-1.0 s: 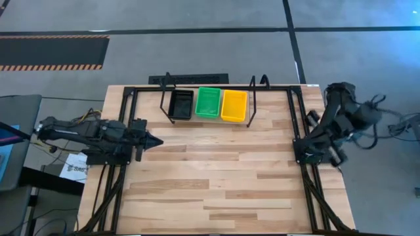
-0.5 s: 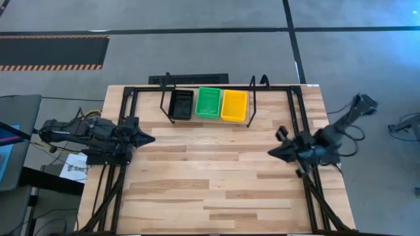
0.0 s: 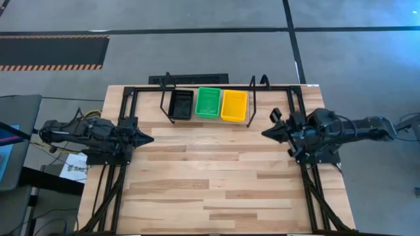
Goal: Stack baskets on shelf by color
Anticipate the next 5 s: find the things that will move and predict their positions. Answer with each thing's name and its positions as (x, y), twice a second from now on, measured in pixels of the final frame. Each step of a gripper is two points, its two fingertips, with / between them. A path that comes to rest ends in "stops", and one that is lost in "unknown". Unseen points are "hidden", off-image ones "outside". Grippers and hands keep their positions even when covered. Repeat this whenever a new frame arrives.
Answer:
robot's left gripper: (155, 140)/(155, 140) (149, 135)/(149, 135) (152, 143)/(152, 143) (158, 147)/(158, 147) (163, 145)/(163, 145) (163, 144)/(163, 144) (163, 143)/(163, 143) (162, 144)/(162, 144) stops
robot's right gripper: (262, 134)/(262, 134) (273, 127)/(273, 127) (276, 124)/(276, 124) (275, 122)/(275, 122) (274, 117)/(273, 116) (271, 119)/(271, 117) (266, 136)/(266, 134) (265, 140)/(264, 138) (264, 142)/(264, 140) (262, 143)/(261, 141) (260, 146)/(260, 144)

